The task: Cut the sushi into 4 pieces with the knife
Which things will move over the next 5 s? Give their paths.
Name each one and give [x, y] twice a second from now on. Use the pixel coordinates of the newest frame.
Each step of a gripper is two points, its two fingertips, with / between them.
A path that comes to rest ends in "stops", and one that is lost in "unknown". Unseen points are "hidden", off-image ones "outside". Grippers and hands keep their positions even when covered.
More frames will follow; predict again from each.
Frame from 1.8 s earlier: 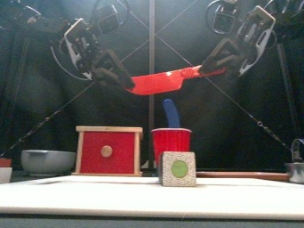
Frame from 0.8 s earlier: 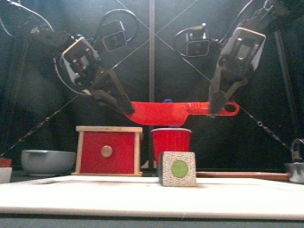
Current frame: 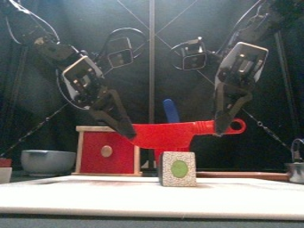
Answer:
red plastic knife: [180, 133] [183, 139] [184, 141] [184, 141] [185, 140] [185, 140] [185, 144] [184, 153] [184, 155] [183, 156] [182, 146]
toy sushi slice: [173, 168] [173, 168] [173, 168] [173, 168] [172, 168] [172, 168] [170, 169] [168, 172] stops
robot's left gripper: [119, 137]/[115, 135] [119, 142]/[116, 140] [119, 146]/[116, 145] [117, 147]/[114, 145] [116, 147]/[113, 144] [115, 148]/[112, 146] [114, 154]/[111, 153] [113, 159]/[110, 158] [114, 161]/[111, 160] [117, 162]/[114, 161] [117, 155]/[115, 154]
robot's right gripper: [215, 127]/[215, 128] [221, 137]/[220, 138] [221, 141]/[220, 142] [222, 140]/[221, 141] [223, 140]/[222, 141] [223, 140]/[222, 141] [222, 142]/[221, 143] [222, 149]/[221, 150] [222, 152]/[221, 152] [219, 153]/[218, 154] [217, 144]/[216, 145]

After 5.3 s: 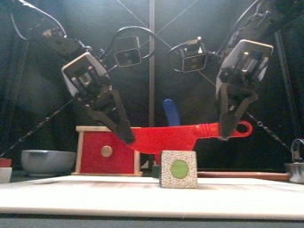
red plastic knife: [183, 137] [185, 137] [188, 137] [186, 133] [186, 131] [190, 134] [193, 138] [191, 146] [189, 155] [188, 163] [187, 164]
robot's left gripper: [116, 145]/[113, 143] [113, 145]/[109, 143] [112, 148]/[108, 145] [113, 143]/[108, 140] [114, 134]/[109, 130] [111, 142]/[107, 138] [111, 149]/[106, 145] [110, 151]/[105, 147] [106, 163]/[101, 161] [105, 173]/[100, 172] [111, 172]/[107, 172]
robot's right gripper: [221, 133]/[220, 134] [229, 130]/[228, 131] [233, 133]/[232, 134] [230, 129]/[229, 131] [232, 127]/[231, 129] [236, 132]/[235, 133] [238, 137]/[236, 138] [236, 138]/[235, 139] [238, 147]/[237, 148] [238, 155]/[237, 156] [229, 158]/[228, 159]

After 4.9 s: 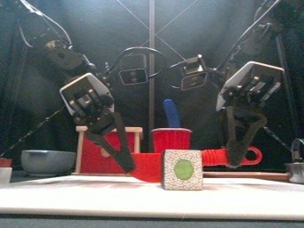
red plastic knife: [188, 164] [186, 163] [186, 146] [187, 126] [190, 131] [192, 133] [192, 132] [191, 132] [190, 134] [189, 136] [189, 138]
robot's left gripper: [111, 172]/[106, 172] [114, 172]/[110, 172] [116, 148]/[113, 147] [110, 139]/[105, 135] [106, 141]/[100, 137] [107, 145]/[100, 141] [105, 144]/[98, 139] [102, 144]/[94, 140] [104, 142]/[96, 137] [103, 144]/[96, 139] [102, 148]/[95, 143]
robot's right gripper: [231, 158]/[229, 158] [226, 159]/[225, 160] [222, 131]/[222, 132] [235, 120]/[234, 122] [239, 123]/[238, 125] [245, 132]/[243, 134] [245, 131]/[243, 132] [245, 129]/[244, 130] [245, 129]/[243, 130] [241, 130]/[240, 131] [242, 132]/[240, 133]

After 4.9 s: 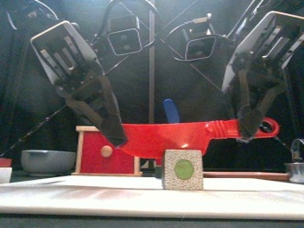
red plastic knife: [189, 137] [189, 144] [190, 150] [189, 163] [193, 166] [193, 166] [193, 166] [192, 166] [190, 166] [187, 166] [185, 159]
robot's left gripper: [102, 148]/[94, 143] [100, 153]/[92, 150] [99, 159]/[91, 156] [95, 170]/[86, 168] [93, 179]/[84, 178] [92, 179]/[83, 178] [93, 180]/[84, 179] [101, 176]/[93, 176] [106, 175]/[99, 176] [109, 173]/[103, 174] [107, 162]/[101, 162]
robot's right gripper: [240, 131]/[239, 132] [243, 138]/[242, 140] [245, 144]/[244, 145] [246, 152]/[244, 153] [252, 162]/[250, 163] [253, 163]/[251, 163] [253, 164]/[251, 165] [243, 164]/[241, 165] [234, 164]/[232, 164] [228, 163]/[227, 163] [230, 156]/[229, 157]

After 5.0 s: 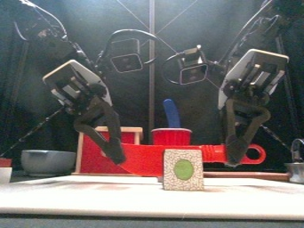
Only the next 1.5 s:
robot's left gripper: [107, 162]/[101, 162] [108, 158]/[99, 157] [107, 160]/[93, 159] [117, 122]/[104, 113]
robot's right gripper: [230, 156]/[229, 157] [236, 151]/[235, 152] [239, 152]/[238, 152] [239, 133]/[237, 134]

